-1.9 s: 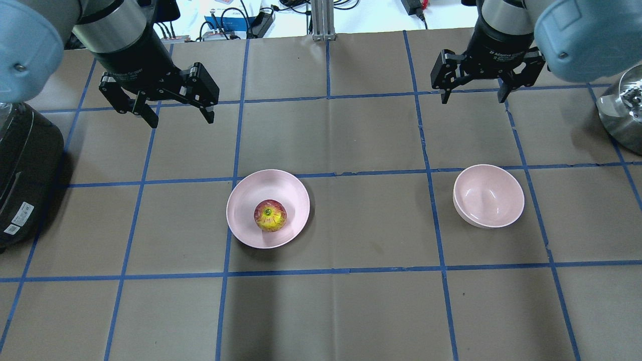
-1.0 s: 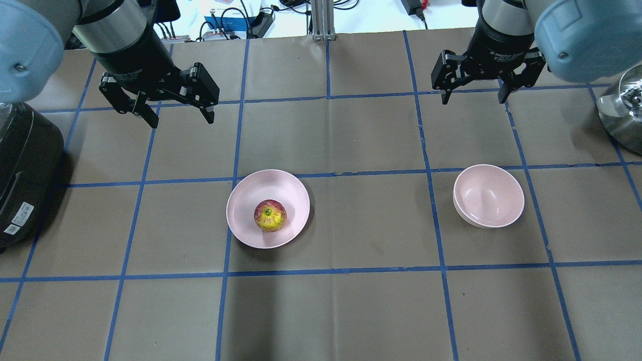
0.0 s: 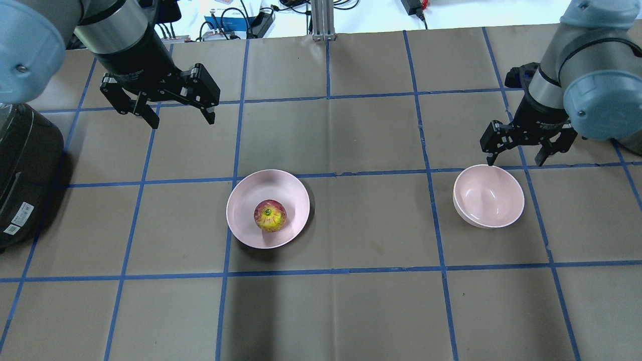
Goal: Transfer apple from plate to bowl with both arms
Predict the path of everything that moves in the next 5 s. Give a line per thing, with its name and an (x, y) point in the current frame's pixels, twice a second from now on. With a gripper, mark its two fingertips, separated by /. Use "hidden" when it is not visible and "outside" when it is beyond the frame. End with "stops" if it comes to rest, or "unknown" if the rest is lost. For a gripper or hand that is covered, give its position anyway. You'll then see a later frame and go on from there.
red-yellow apple: (270, 216) (270, 216) (270, 216) (270, 216) (270, 216) (270, 216) (270, 216) (269, 215) (269, 213) (273, 208) (278, 203)
pink bowl: (488, 196) (488, 195) (485, 190) (482, 186) (451, 175) (406, 181) (380, 190) (381, 195) stops
robot's left gripper: (159, 125)/(211, 120) (161, 125)/(212, 121) (167, 128)/(217, 124) (204, 148)/(251, 147) (245, 190)/(286, 195) (254, 202)/(289, 214) (256, 206)/(284, 226) (257, 199)/(282, 222) (259, 196)/(282, 221) (262, 198)/(279, 216) (262, 197)/(284, 211)
robot's right gripper: (491, 161)/(536, 162) (492, 179)/(533, 182) (501, 196)/(526, 196) (517, 191)/(520, 191) (486, 177)/(488, 177) (433, 183)/(435, 183) (410, 192)/(413, 192) (409, 196)/(416, 197) (412, 158)/(450, 161) (462, 98)/(515, 100) (467, 84)/(522, 86)

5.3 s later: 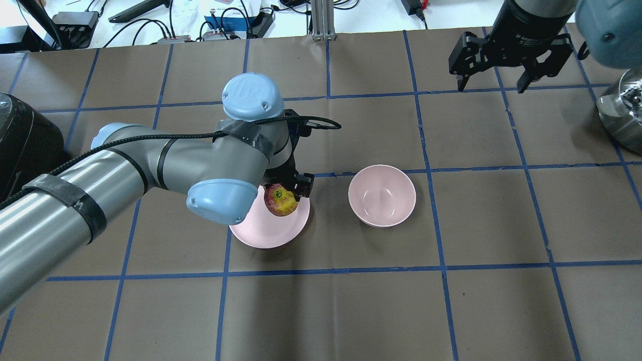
red-yellow apple: (281, 200) (321, 192) (360, 185) (373, 187) (379, 191) (384, 194) (386, 197) (380, 195) stops
robot's left gripper: (269, 189)/(295, 197) (303, 165)/(334, 163) (345, 173)/(374, 169) (362, 187)/(388, 183) (358, 187)/(396, 182) (324, 163)/(366, 157) (216, 132)/(266, 127) (159, 119)/(210, 124) (146, 118)/(199, 120) (143, 123)/(196, 118) (143, 126)/(196, 120)
robot's right gripper: (462, 86)/(517, 89) (461, 91)/(514, 93) (489, 98)/(545, 94) (494, 102)/(551, 97) (494, 102)/(551, 97) (477, 99)/(533, 97) (450, 96)/(502, 98) (446, 97)/(498, 100) (448, 98)/(501, 99) (442, 101)/(495, 101) (442, 103)/(494, 102)

